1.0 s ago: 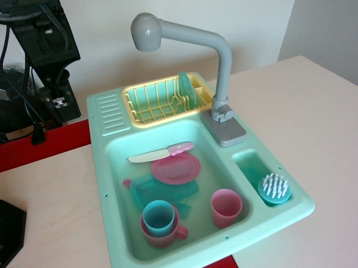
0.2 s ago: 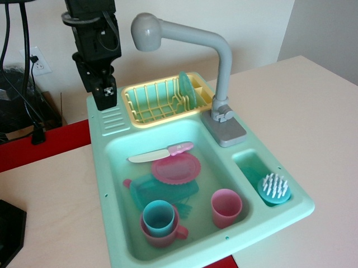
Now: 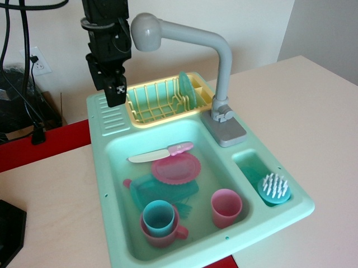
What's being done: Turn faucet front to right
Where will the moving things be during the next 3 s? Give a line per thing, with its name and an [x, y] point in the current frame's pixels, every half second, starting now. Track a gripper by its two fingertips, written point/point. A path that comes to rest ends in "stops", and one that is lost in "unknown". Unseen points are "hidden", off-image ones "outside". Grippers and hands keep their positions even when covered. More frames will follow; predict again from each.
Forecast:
gray toy faucet: [189, 51] [190, 53] [191, 54] [197, 63] [211, 74] [211, 65] [207, 64]
black robot gripper: [117, 104]/[103, 89] [135, 106]/[121, 89] [152, 108]/[140, 89] [155, 124]/[143, 101] [159, 138]/[148, 109] [141, 137]/[130, 109] [126, 125]/[115, 102]

